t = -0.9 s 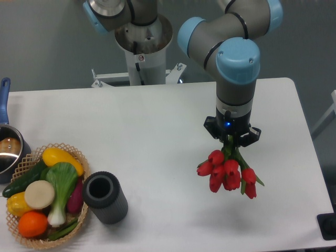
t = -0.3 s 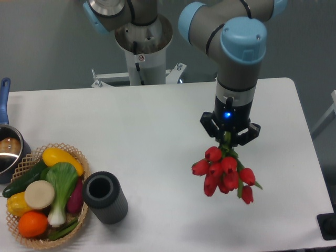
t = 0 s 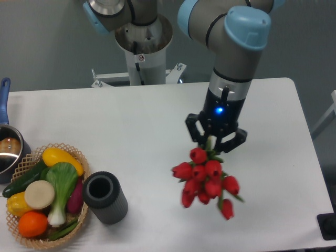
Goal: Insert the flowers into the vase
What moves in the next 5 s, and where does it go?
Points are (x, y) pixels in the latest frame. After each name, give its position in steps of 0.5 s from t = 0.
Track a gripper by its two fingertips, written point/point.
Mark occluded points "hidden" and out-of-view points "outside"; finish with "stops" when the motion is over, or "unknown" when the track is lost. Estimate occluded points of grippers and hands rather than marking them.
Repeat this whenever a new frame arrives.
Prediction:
bouquet of red tulips: (206, 177) (167, 177) (140, 177) (111, 191) (100, 204) (96, 211) (94, 208) (97, 200) (99, 191) (95, 186) (111, 182)
dark grey cylindrical vase: (106, 198) (106, 198) (106, 198) hidden (106, 198) (106, 198) (106, 198) (106, 198) (106, 198) (109, 197) (121, 194)
yellow banana: hidden hidden hidden hidden hidden hidden hidden hidden hidden (80, 236) (103, 227)
gripper: (210, 157)/(210, 157) (158, 160)/(157, 160) (134, 168)/(133, 167) (112, 178)/(111, 177) (102, 200)/(101, 198) (100, 206)/(98, 203) (97, 207)/(89, 195) (110, 196)/(91, 168) (134, 182)/(108, 154) (157, 182)/(129, 159) (210, 163)/(177, 150)

